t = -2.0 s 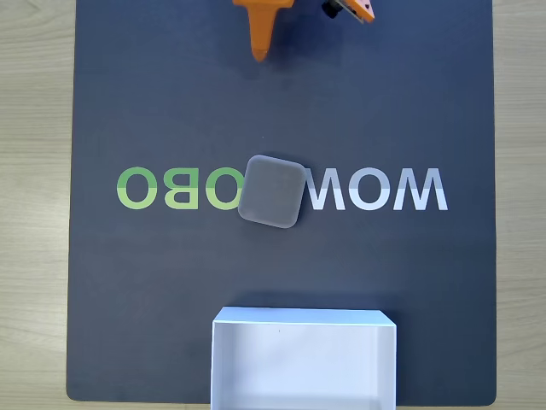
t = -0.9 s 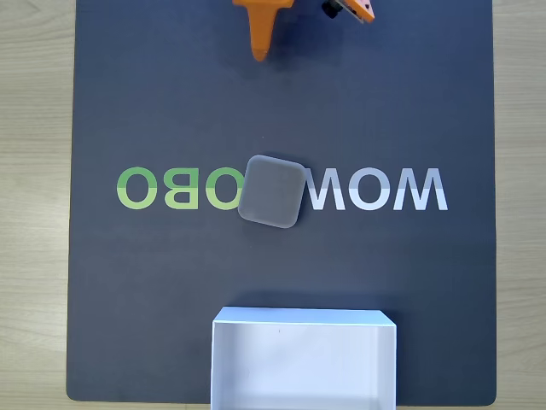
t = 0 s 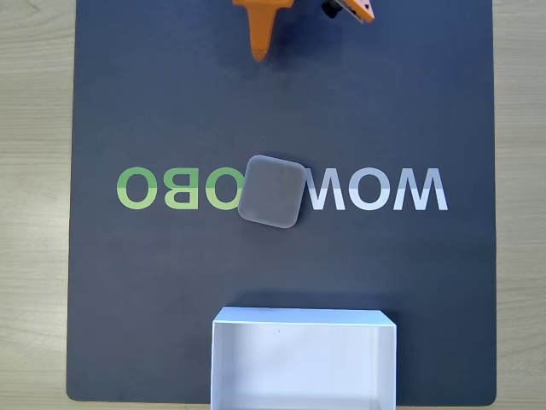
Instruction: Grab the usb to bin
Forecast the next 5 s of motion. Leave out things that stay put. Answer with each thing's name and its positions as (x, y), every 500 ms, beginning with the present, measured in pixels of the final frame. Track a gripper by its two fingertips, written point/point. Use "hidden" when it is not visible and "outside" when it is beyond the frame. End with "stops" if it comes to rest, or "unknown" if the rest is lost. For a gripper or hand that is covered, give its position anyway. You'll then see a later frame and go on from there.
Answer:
gray square USB case: (272, 191) (272, 191) (272, 191) (272, 191) (272, 191) (272, 191) (272, 191) (272, 191) (273, 192) (270, 214) (337, 223)
gripper: (260, 57)/(260, 59) (260, 63)/(260, 65) (264, 94)/(265, 98) (288, 132)/(288, 136) (276, 180)/(272, 203) (274, 145)/(257, 229) (274, 160)/(259, 239) (287, 160)/(276, 236) (287, 175)/(278, 224) (287, 188)/(277, 240) (341, 188)/(356, 257)

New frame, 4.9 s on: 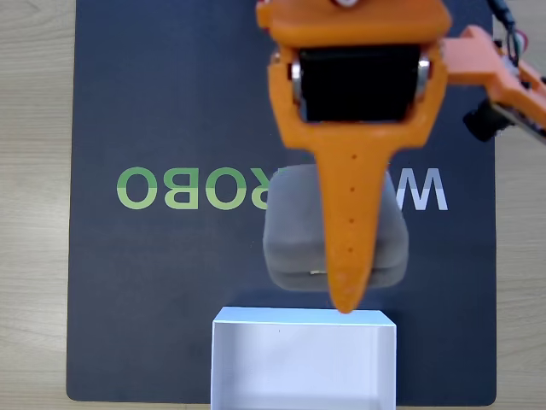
gray square USB case: (335, 228) (344, 201) (337, 296) (330, 392) (330, 392) (324, 374) stops
gripper: (336, 203)/(344, 273) (340, 171)/(359, 238) (350, 359)/outside (337, 384)/outside (338, 386)/outside (337, 377)/outside (351, 404)/outside (342, 295)/outside (308, 53)/(330, 79) (298, 19)/(298, 20) (288, 54)/(288, 54)

